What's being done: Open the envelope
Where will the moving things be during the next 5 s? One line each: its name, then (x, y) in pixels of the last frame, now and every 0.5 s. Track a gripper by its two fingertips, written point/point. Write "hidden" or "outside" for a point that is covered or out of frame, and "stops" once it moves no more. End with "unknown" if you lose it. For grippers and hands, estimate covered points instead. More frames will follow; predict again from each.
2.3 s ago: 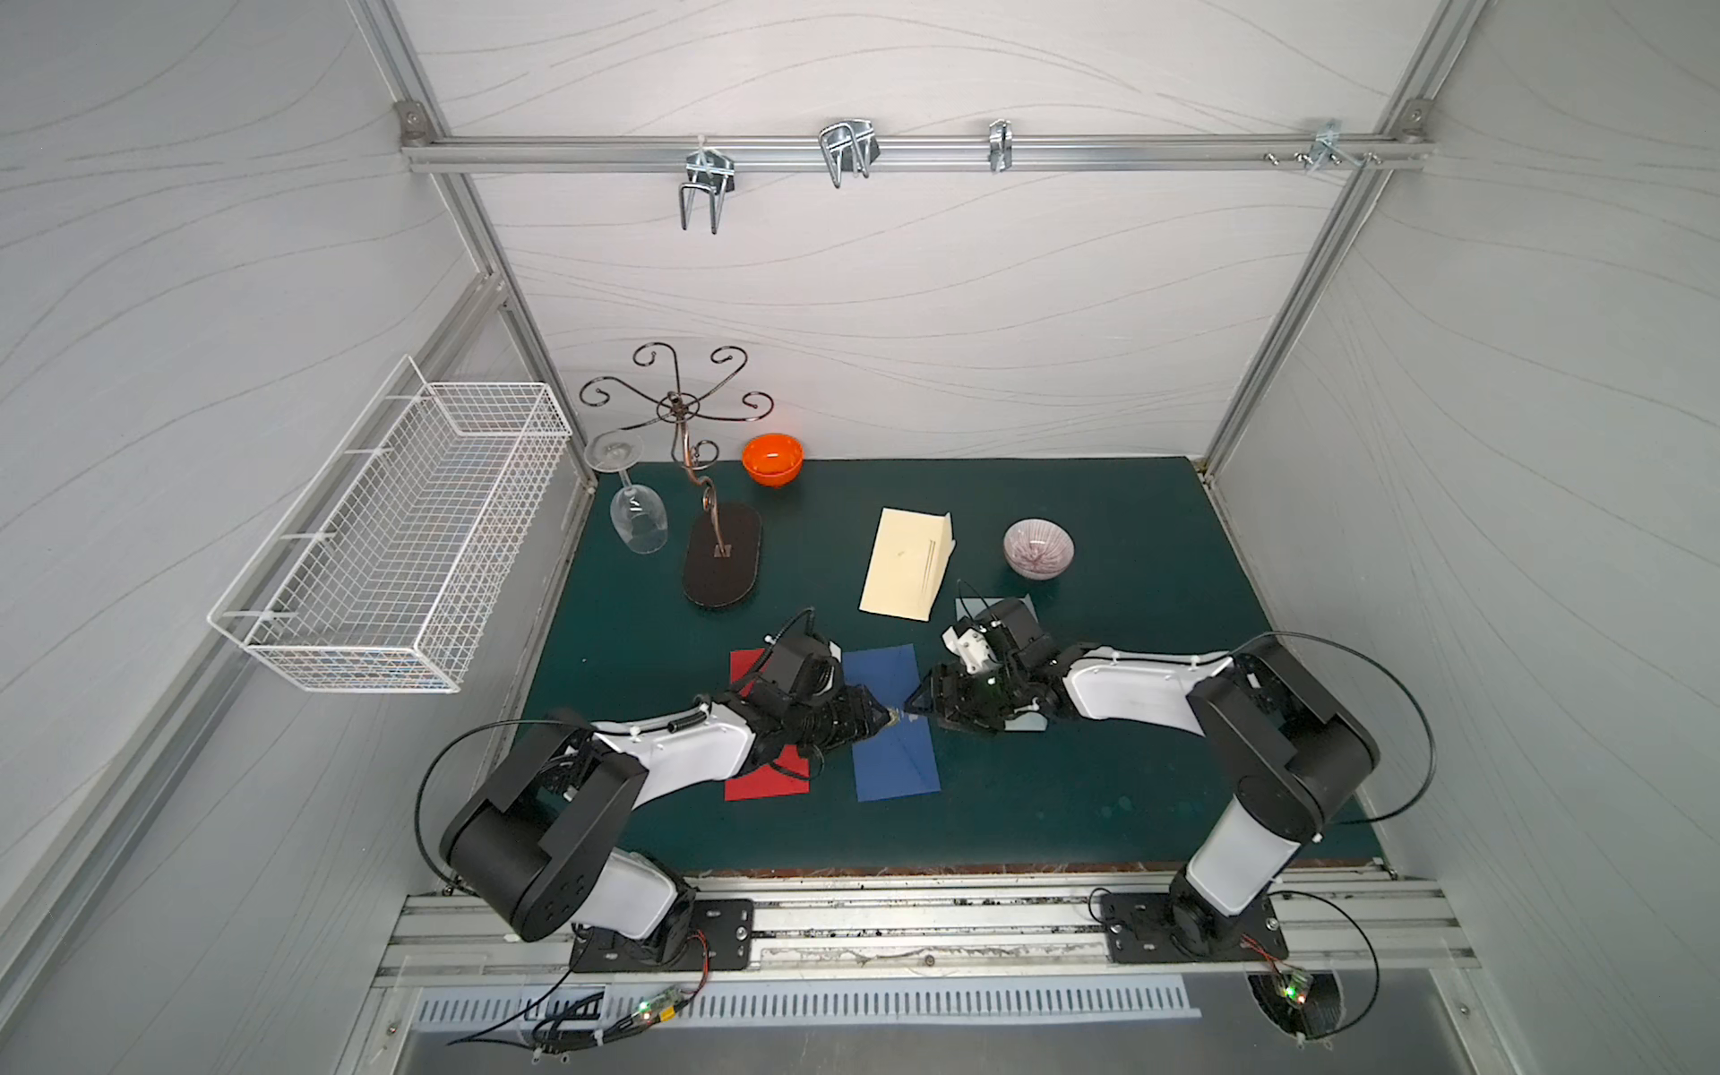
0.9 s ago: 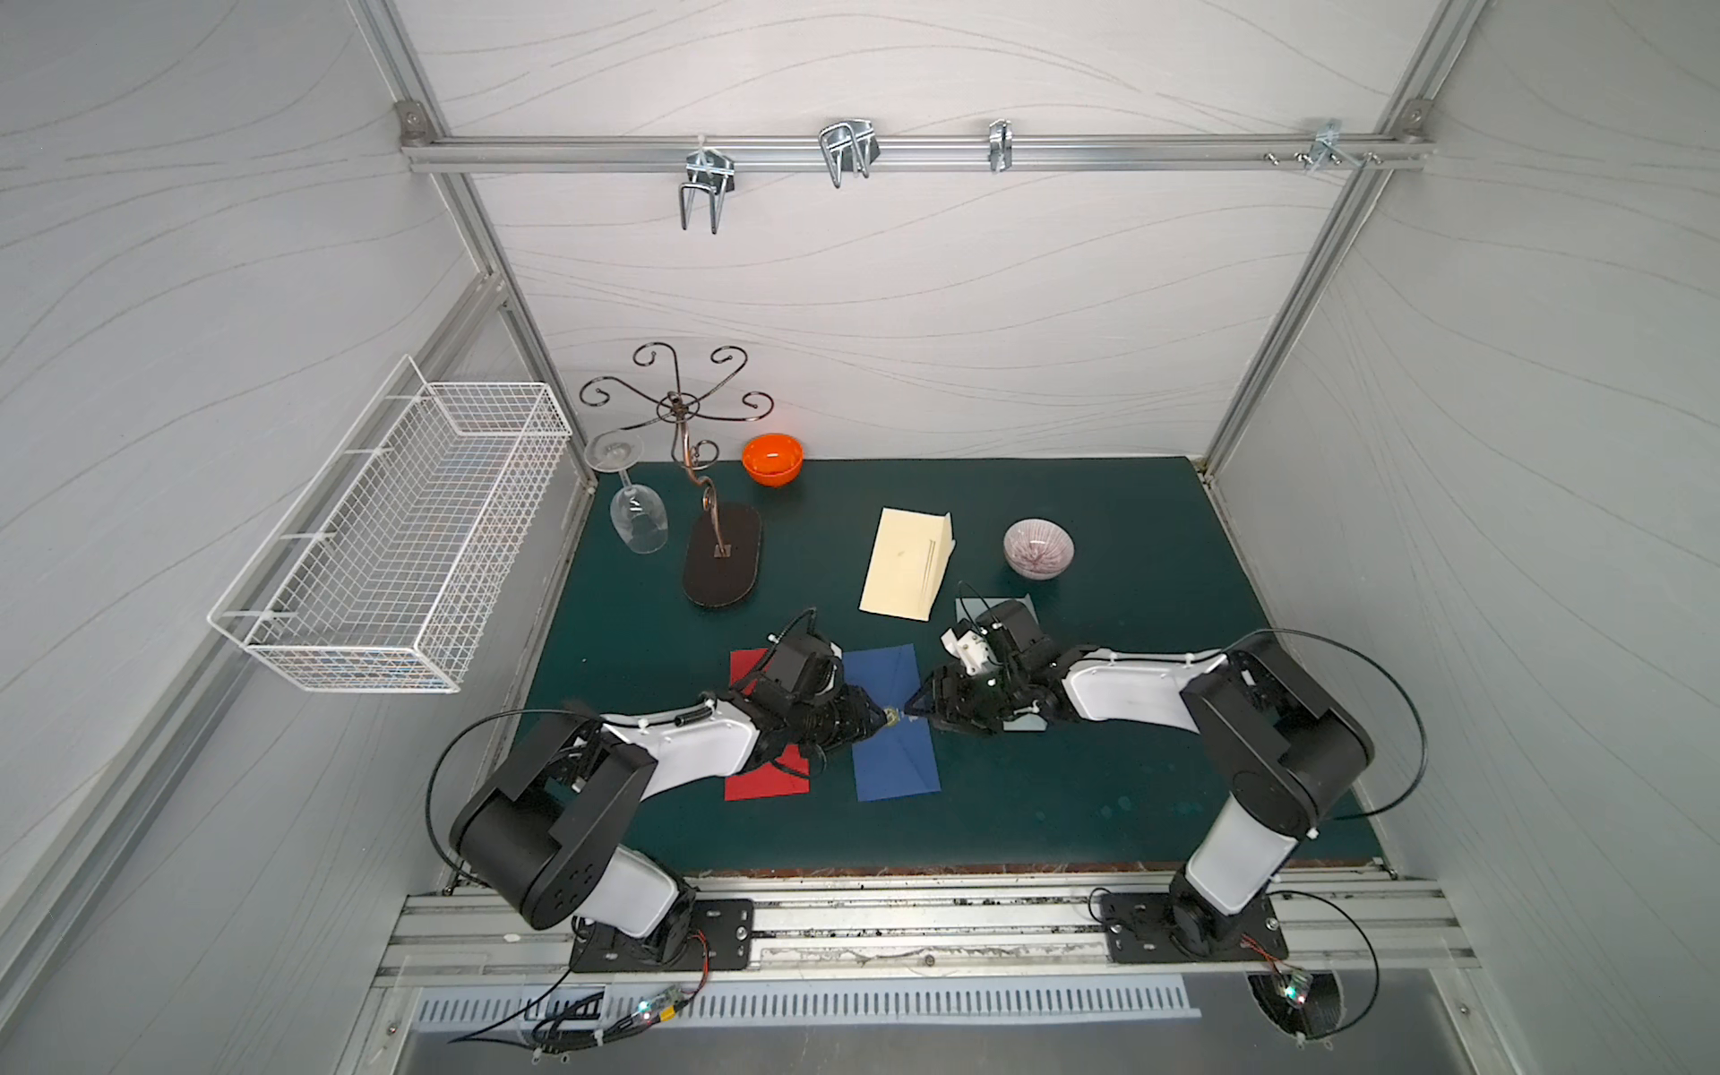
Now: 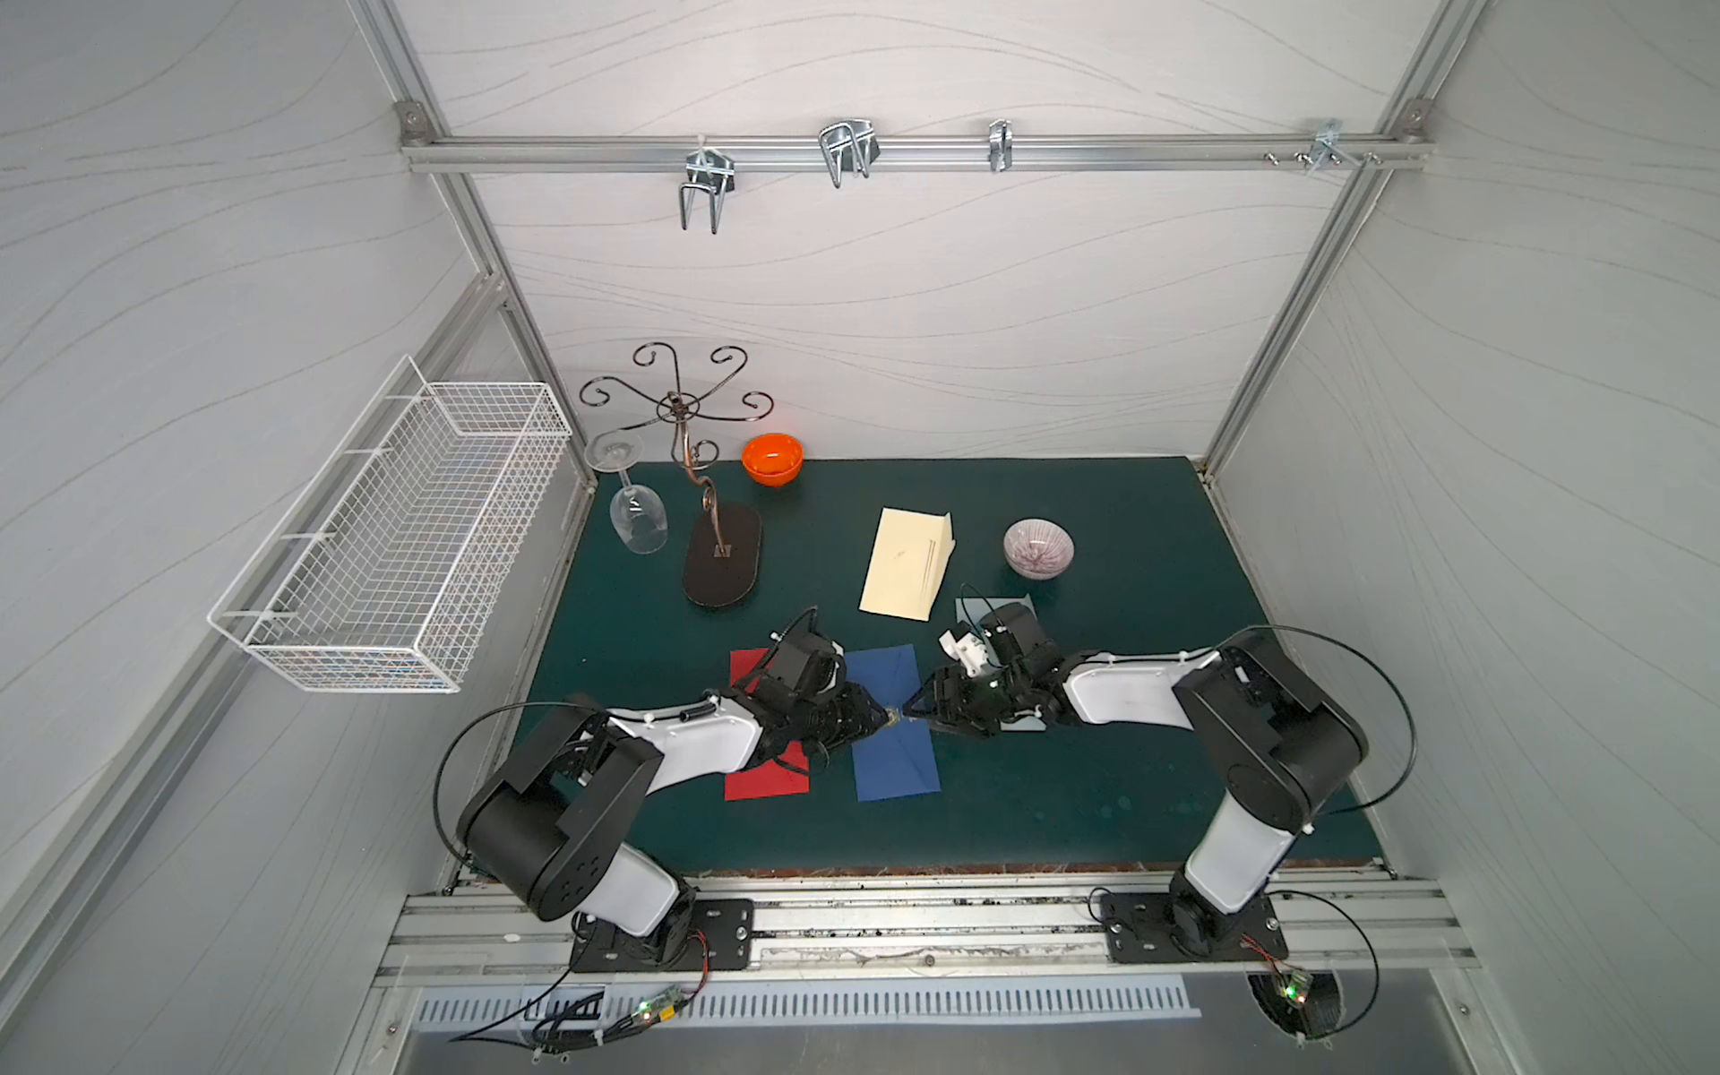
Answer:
dark blue envelope with gold seal: (890, 720) (949, 636) (940, 646) (938, 648) stops
robot's left gripper: (868, 727)/(890, 718) (854, 728)/(879, 717) (857, 726)/(881, 715) (858, 725)/(882, 714) (860, 724)/(884, 713) (865, 727)/(885, 717) (867, 731)/(887, 721) (867, 723)/(887, 713) (856, 713)/(877, 703) (847, 679)/(870, 670) (837, 663)/(861, 657)
robot's right gripper: (903, 712)/(927, 723) (903, 711)/(928, 723) (905, 710)/(928, 723) (909, 710)/(929, 725) (911, 710)/(929, 725) (907, 714)/(924, 725) (902, 715)/(913, 722) (913, 723)/(913, 723) (917, 710)/(918, 710) (927, 696)/(927, 696) (938, 682)/(938, 682)

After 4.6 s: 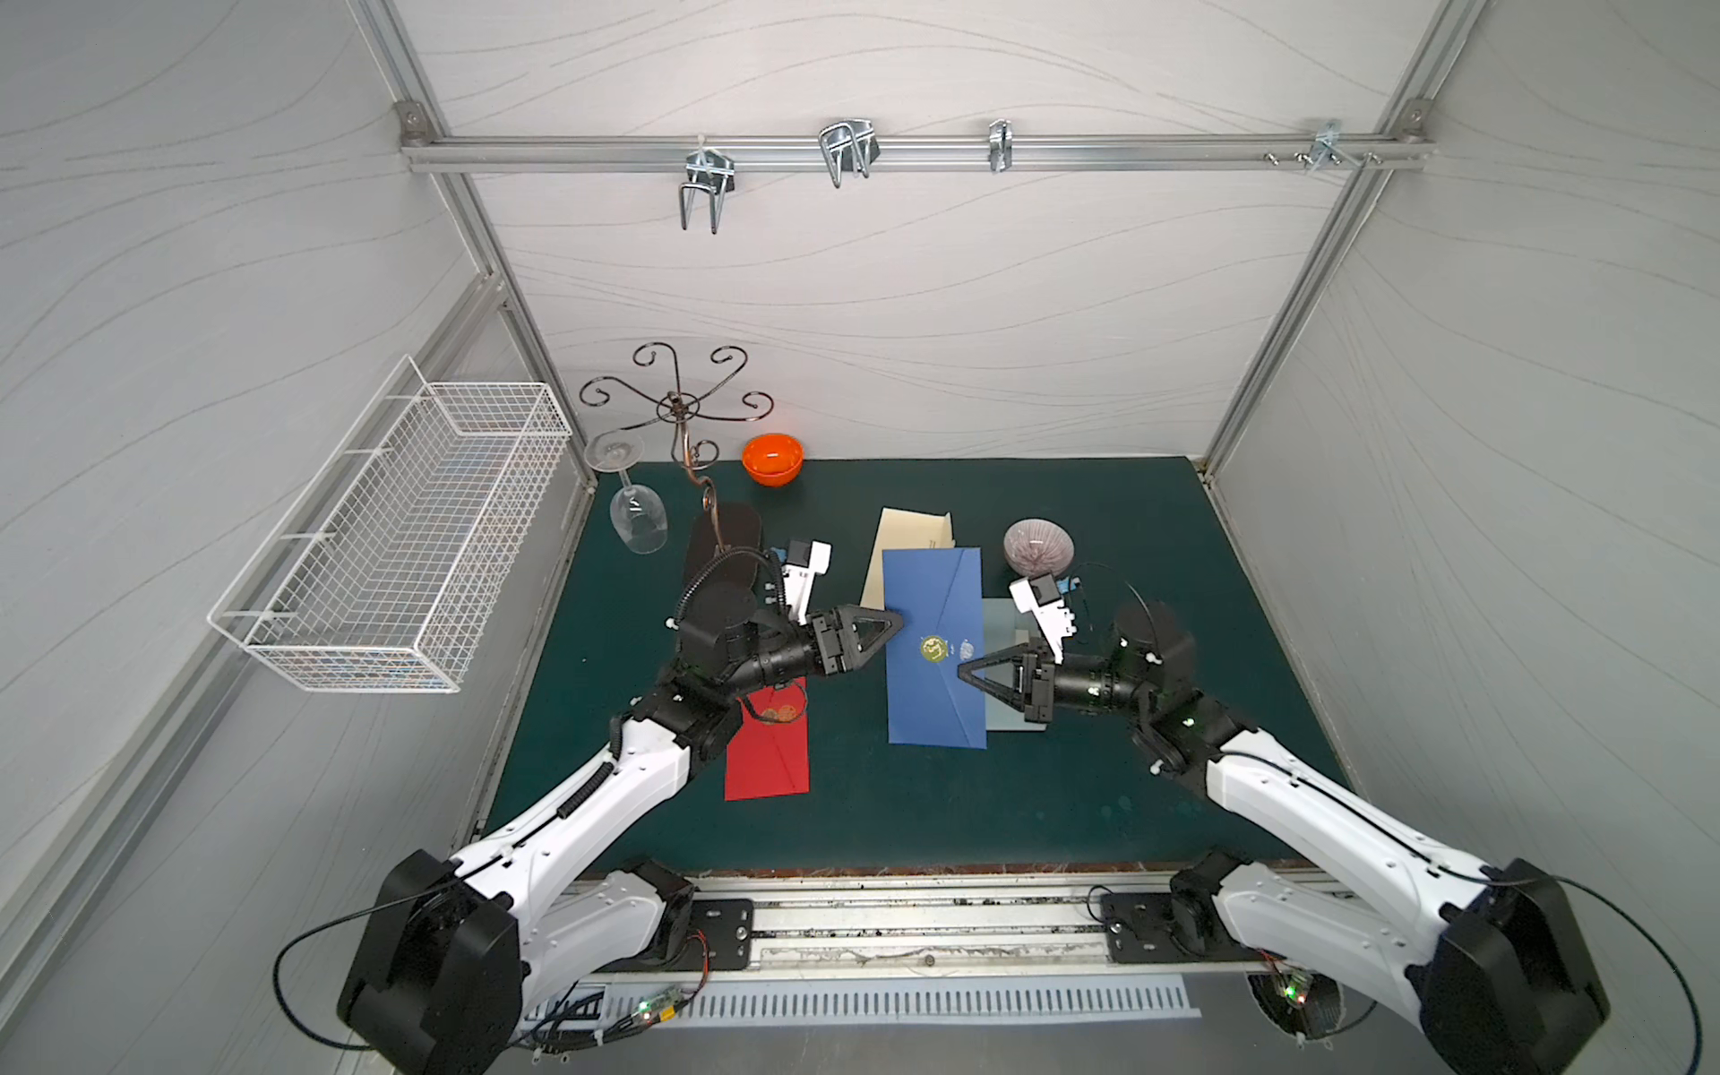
dark blue envelope with gold seal: (933, 648) (926, 654) (920, 660) (919, 664) (917, 668) (906, 677) (892, 680) (884, 692) stops
robot's left gripper: (844, 676)/(867, 668) (835, 661)/(860, 655) (821, 665)/(850, 661) (830, 629)/(865, 633) (841, 629)/(870, 631) (862, 623)/(884, 625) (874, 621)/(892, 624) stops
robot's right gripper: (928, 691)/(929, 691) (942, 677)/(942, 677) (955, 665)/(955, 665) (967, 658)/(967, 658) (976, 651)/(977, 651) (967, 663)/(967, 663) (961, 671)/(961, 671) stops

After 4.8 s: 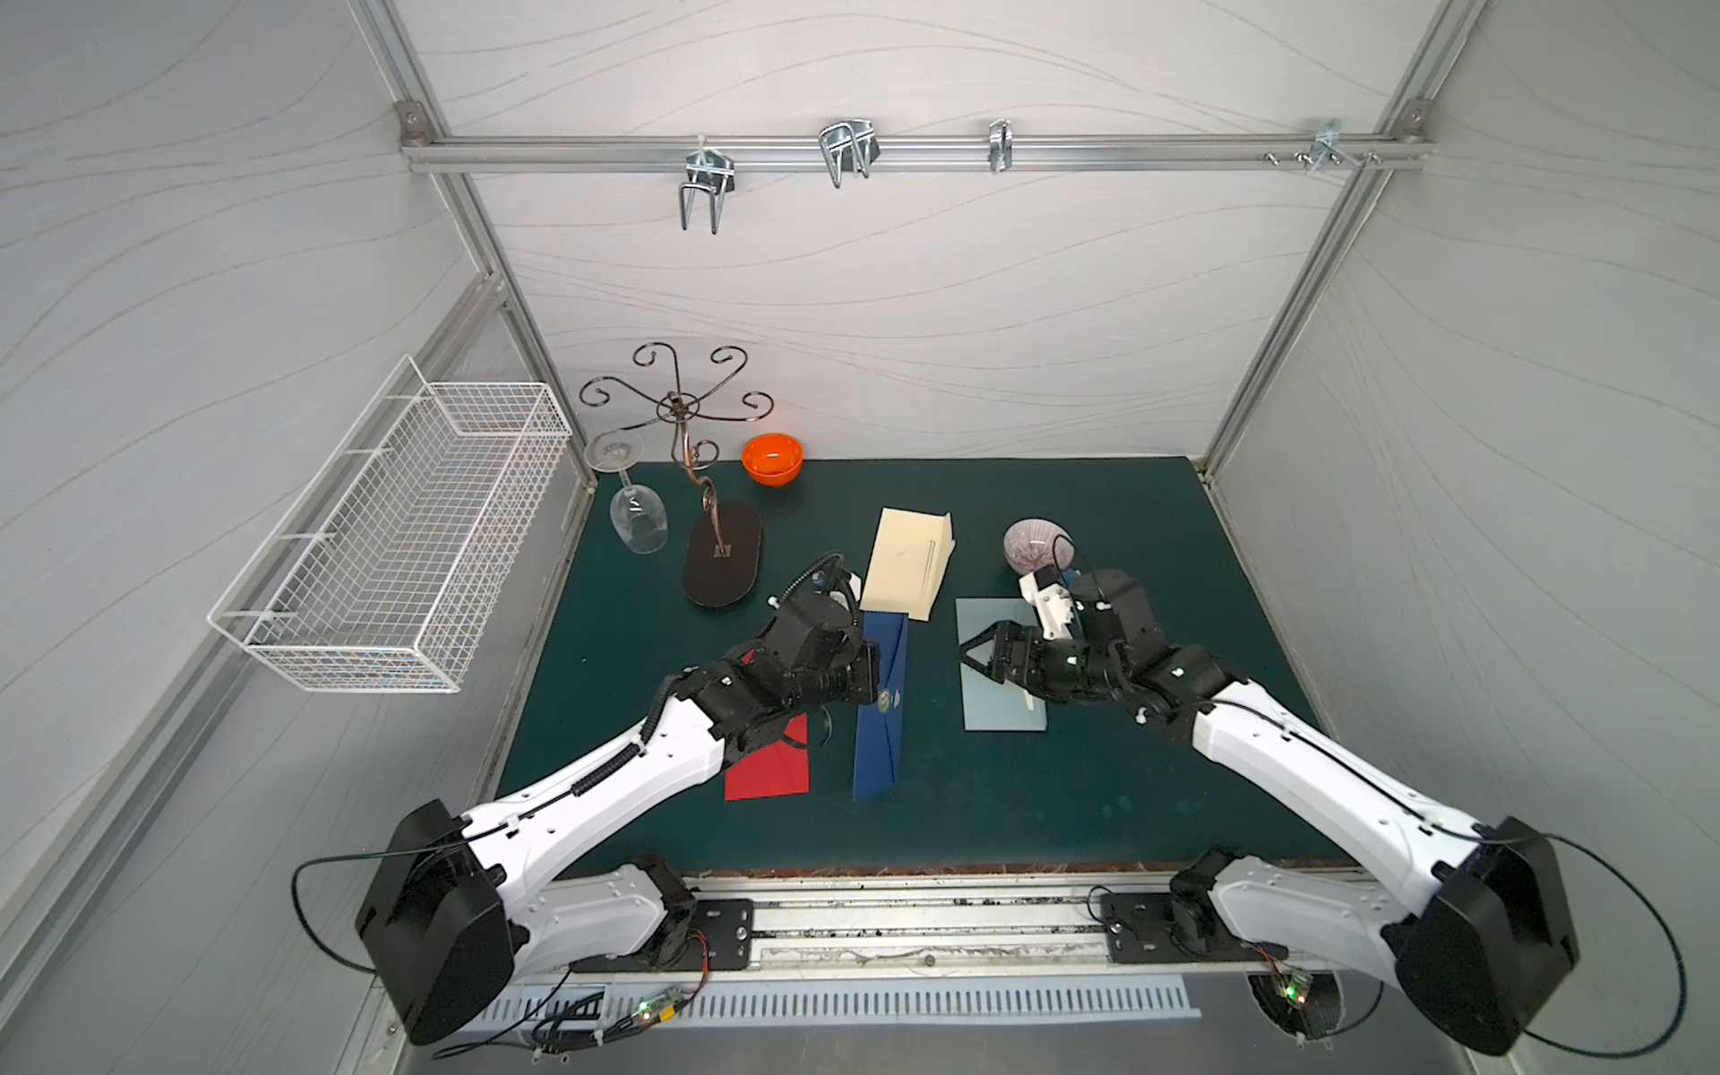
robot's left gripper: (883, 620)/(900, 621) (888, 614)/(899, 614) (894, 615)/(894, 615) (880, 623)/(881, 623) (872, 640)/(873, 640) (878, 651)/(879, 651) stops
robot's right gripper: (958, 671)/(958, 671) (945, 681)/(945, 681) (943, 683)/(944, 681) (964, 663)/(985, 660) (1008, 631)/(1040, 664) (972, 649)/(1010, 669) (928, 668)/(974, 676) (912, 679)/(958, 682) (903, 683)/(954, 679) (909, 683)/(963, 679) (894, 668)/(948, 668)

